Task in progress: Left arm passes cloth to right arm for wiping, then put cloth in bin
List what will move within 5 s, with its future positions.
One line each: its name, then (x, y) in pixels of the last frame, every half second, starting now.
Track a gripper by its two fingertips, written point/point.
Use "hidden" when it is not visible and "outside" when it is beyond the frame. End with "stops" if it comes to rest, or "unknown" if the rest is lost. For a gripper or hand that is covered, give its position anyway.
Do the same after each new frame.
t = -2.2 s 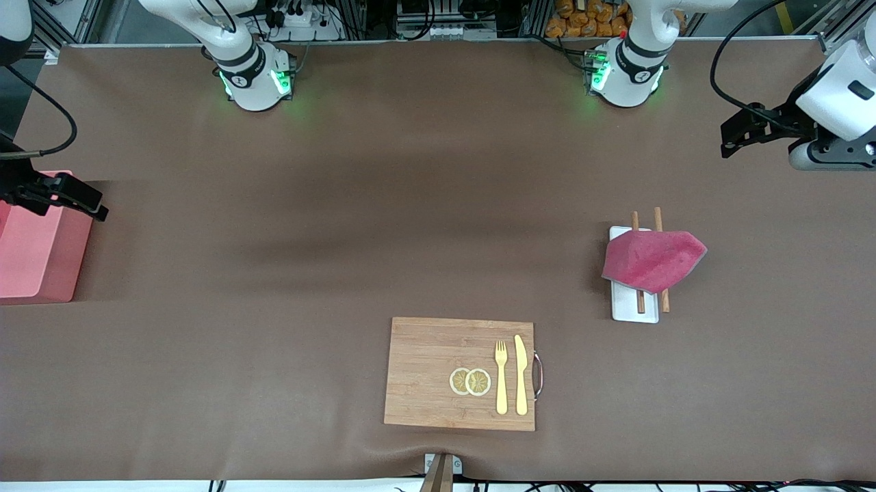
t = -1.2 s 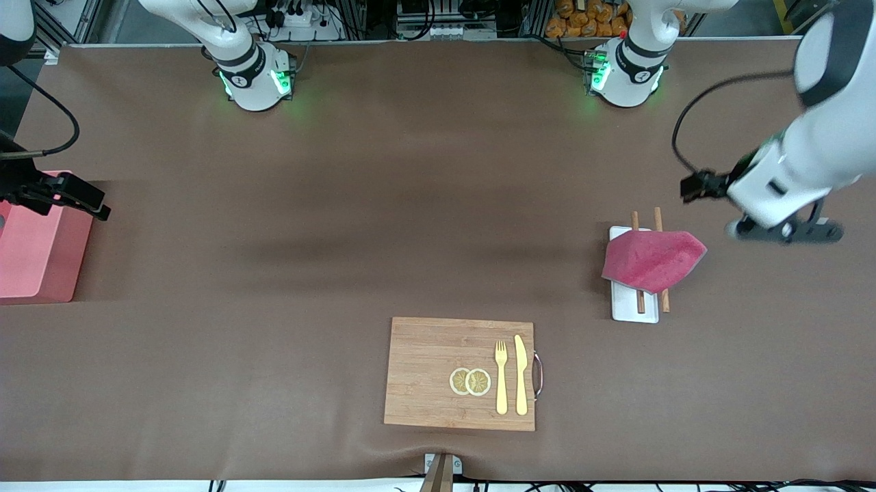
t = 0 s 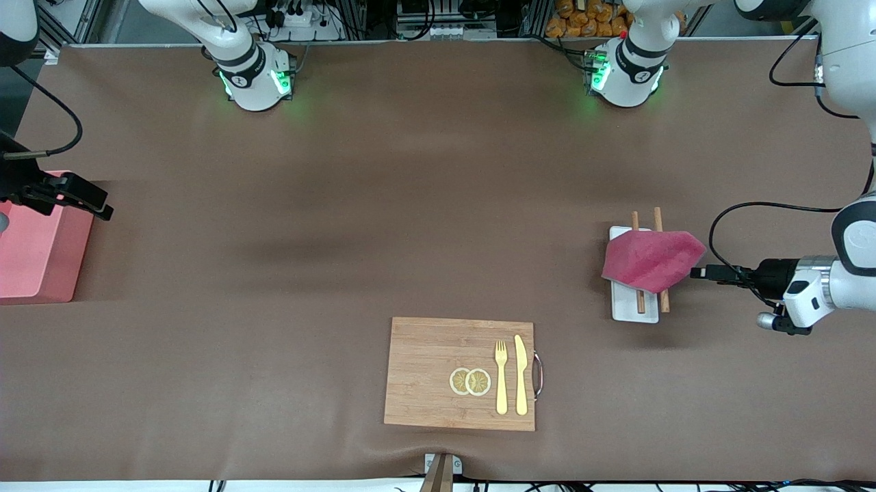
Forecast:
pink cloth: (653, 260) (653, 260) (654, 261) (658, 266) (626, 245) (505, 212) (406, 190) (359, 182) (330, 177) (337, 175) (349, 203)
robot's left gripper: (693, 274)/(718, 279) (671, 259)/(691, 263) (672, 259)/(678, 260) (695, 259)/(696, 259) (653, 226)/(654, 226) (497, 191)/(498, 191) (397, 157)/(398, 157) (340, 159)/(341, 159) (313, 148)/(314, 147) (315, 151)/(316, 150) (327, 165)/(339, 163)
robot's right gripper: (54, 211)/(108, 215) (57, 210)/(110, 215) (61, 210)/(114, 215) (61, 210)/(114, 215) (61, 206)/(113, 212) (101, 182)/(140, 201) (180, 162)/(205, 200) (244, 163)/(262, 208) (305, 150)/(323, 192) (323, 169)/(326, 176) (318, 193)/(319, 194)

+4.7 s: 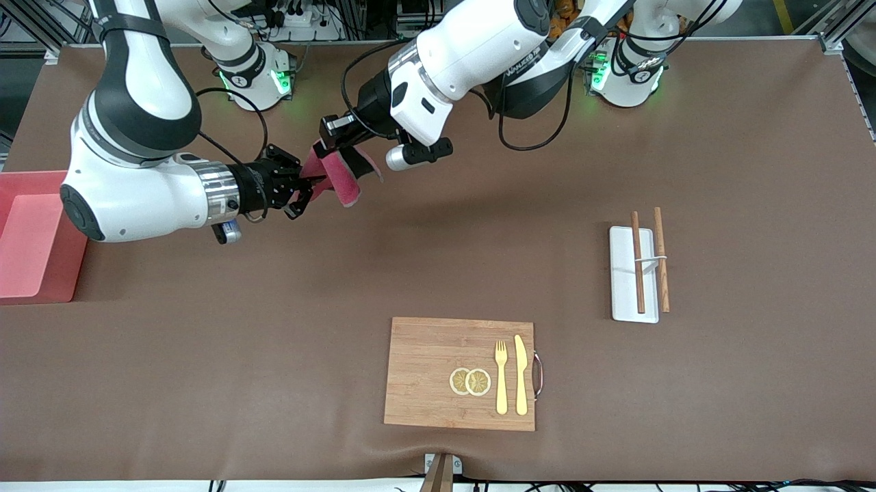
pink cloth: (337, 175) (356, 218) (359, 239) (325, 255) (201, 257) (128, 253) (179, 256) (270, 256) (266, 259) (141, 253) (21, 222)
robot's left gripper: (316, 152)/(317, 152) (349, 184)/(372, 179) (455, 251)/(494, 232) (580, 288)/(621, 271) (657, 249)/(705, 246) (691, 181)/(747, 184) (710, 158)/(771, 166) (705, 158)/(766, 169) (700, 160)/(762, 172) (704, 167)/(766, 179) (700, 170)/(762, 182)
robot's right gripper: (323, 174)/(323, 175) (325, 204)/(325, 205) (360, 238)/(360, 239) (317, 252)/(317, 252) (173, 263)/(173, 263) (91, 260)/(92, 260) (189, 266)/(190, 266) (294, 264)/(295, 265) (281, 267)/(282, 267) (127, 246)/(128, 246) outside

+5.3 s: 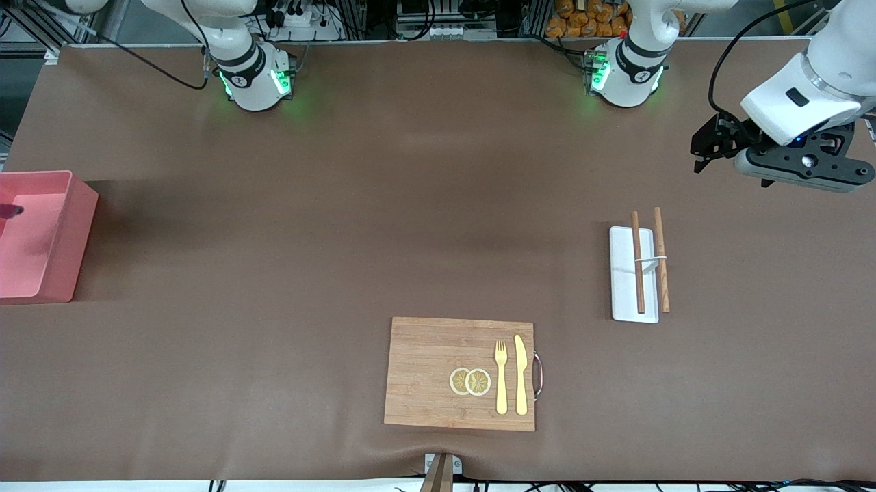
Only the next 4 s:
pink cloth: (4, 212) (33, 242) stops
robot's left gripper: (698, 169)/(760, 181) (693, 167)/(755, 181) (687, 165)/(749, 179) (702, 160)/(761, 172) (696, 155)/(753, 165) stops
robot's right gripper: outside (9, 246)/(30, 236) outside/(5, 223) (52, 256)/(93, 250) (55, 255)/(100, 253) (50, 236)/(95, 240) (50, 201)/(95, 212) (8, 175)/(59, 185) outside/(53, 188)

